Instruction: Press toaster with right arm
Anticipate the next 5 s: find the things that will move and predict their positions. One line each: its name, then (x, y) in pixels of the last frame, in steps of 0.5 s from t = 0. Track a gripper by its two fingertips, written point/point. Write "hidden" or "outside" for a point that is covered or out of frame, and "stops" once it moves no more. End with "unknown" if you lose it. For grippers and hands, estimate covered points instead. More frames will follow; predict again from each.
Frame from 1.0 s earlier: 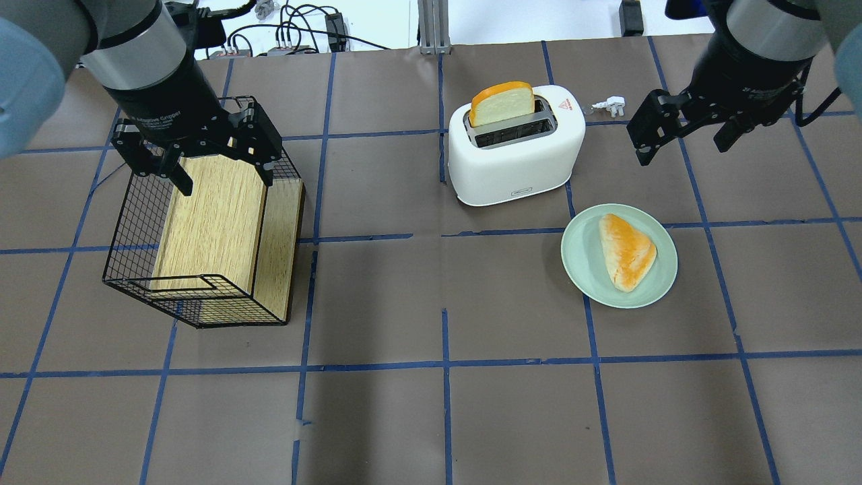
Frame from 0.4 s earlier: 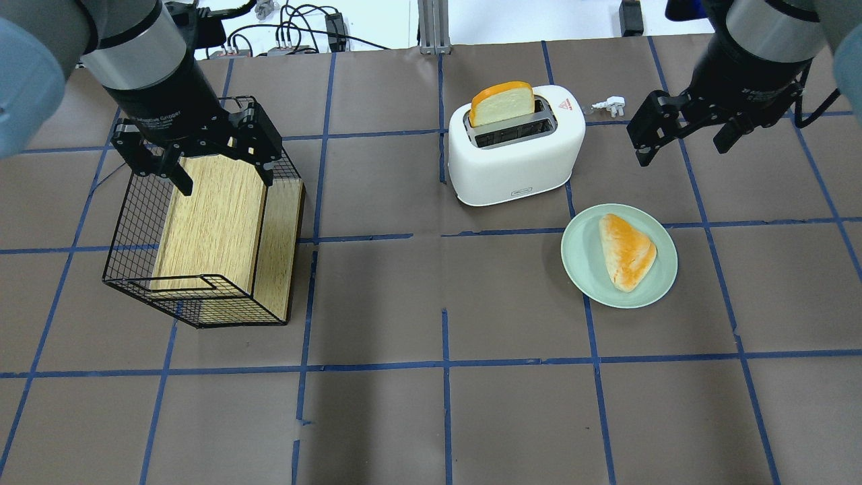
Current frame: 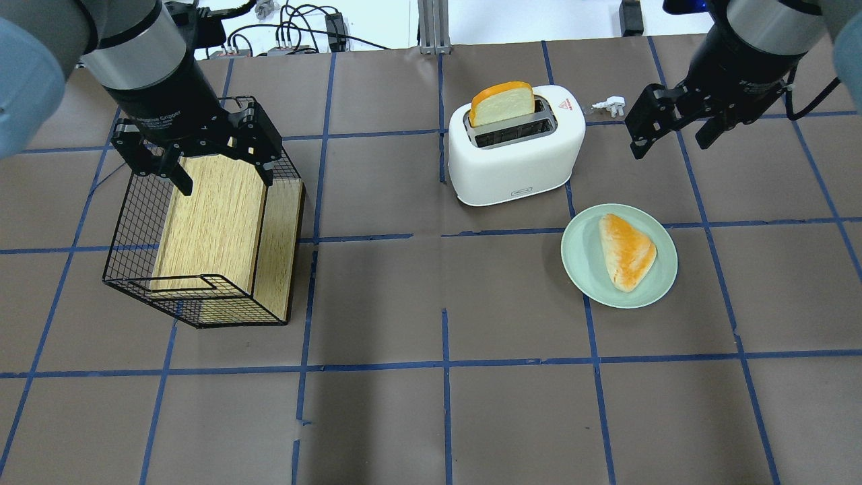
robot's right gripper: (638, 150)/(701, 141) (654, 97)/(664, 97) (627, 97)/(627, 98) (608, 112)/(608, 112) (602, 106)/(602, 106) (599, 108)/(600, 108) (598, 101)/(598, 101) (594, 105)/(594, 105) (590, 112)/(590, 113) (583, 122)/(583, 122) (582, 122)/(582, 122)

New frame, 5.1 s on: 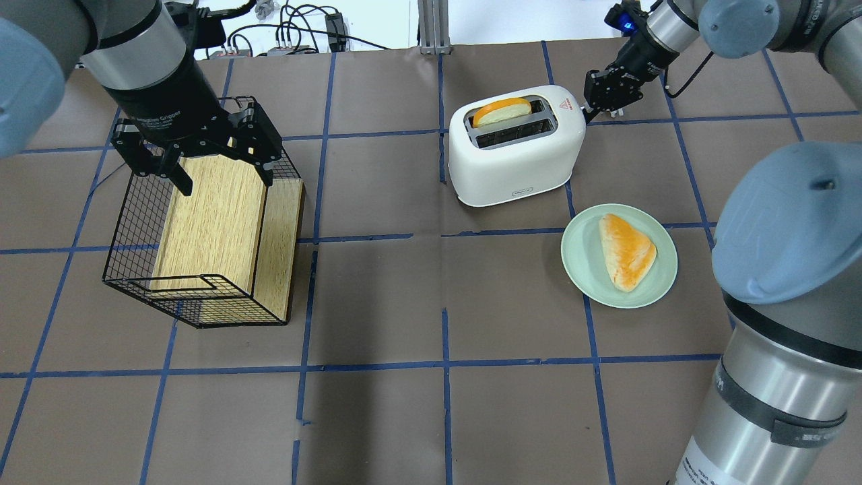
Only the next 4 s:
robot's right gripper: (582, 120)/(582, 120) (599, 84)/(604, 84) (626, 28)/(676, 13) (620, 21)/(692, 12) (628, 107)/(704, 99) (644, 138)/(722, 128) (645, 147)/(722, 136) (643, 153)/(720, 143) (643, 154)/(719, 144)

